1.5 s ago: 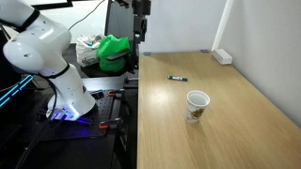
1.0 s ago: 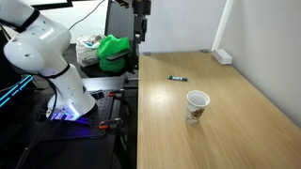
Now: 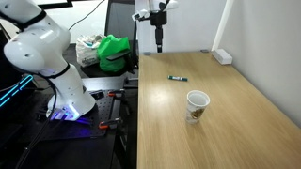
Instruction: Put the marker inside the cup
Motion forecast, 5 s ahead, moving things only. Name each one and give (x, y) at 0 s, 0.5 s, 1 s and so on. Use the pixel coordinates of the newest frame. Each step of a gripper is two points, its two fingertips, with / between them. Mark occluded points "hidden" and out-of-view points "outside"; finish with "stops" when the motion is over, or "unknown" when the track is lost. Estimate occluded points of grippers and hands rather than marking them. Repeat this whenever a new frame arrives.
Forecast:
gripper: (161, 52)/(160, 46) (167, 58)/(166, 52) (168, 60)/(167, 53) (169, 61)/(168, 54) (172, 67)/(172, 59) (174, 71)/(175, 63) (177, 75)/(178, 67) (180, 79)/(180, 71) (180, 81)/(179, 74) (180, 80)/(179, 76) (180, 80)/(180, 77)

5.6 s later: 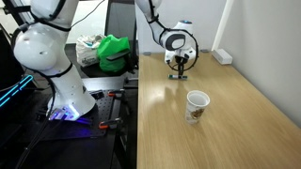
green and white marker: (178, 77) (182, 73) (186, 69) (190, 65) (193, 61) (197, 59) (201, 56) (203, 54) (204, 49) (207, 45) (216, 44)
gripper: (180, 78)/(180, 76) (184, 73)/(184, 72) (189, 70)/(189, 68) (192, 65)/(192, 64) (195, 61)/(196, 60) (200, 57)/(202, 57) (203, 55)/(205, 55) (204, 54)/(206, 54) (203, 48)/(207, 48) (206, 43)/(210, 43) (215, 44)/(220, 43)

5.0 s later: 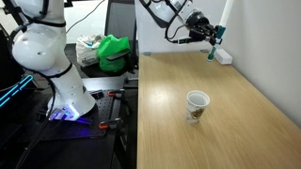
green and white marker: (216, 44) (217, 50) (218, 56) (219, 61) (217, 67) (214, 73) (212, 77) (209, 82) (207, 86) (206, 89) (200, 102)
gripper: (215, 44)/(220, 43) (220, 45)/(224, 44) (224, 47)/(229, 46) (218, 61)/(223, 60) (212, 67)/(217, 67) (214, 72)/(218, 72) (211, 78)/(215, 77) (209, 82)/(212, 81) (206, 86)/(210, 86) (204, 89)/(208, 89) (201, 91)/(209, 89)

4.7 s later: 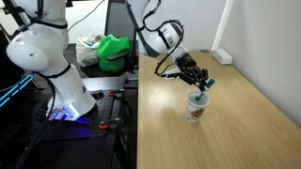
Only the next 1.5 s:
green and white marker: (205, 90) (197, 112) stops
gripper: (204, 90)/(207, 90) (198, 90)/(211, 87) (195, 86)/(213, 82) (200, 71)/(221, 65)

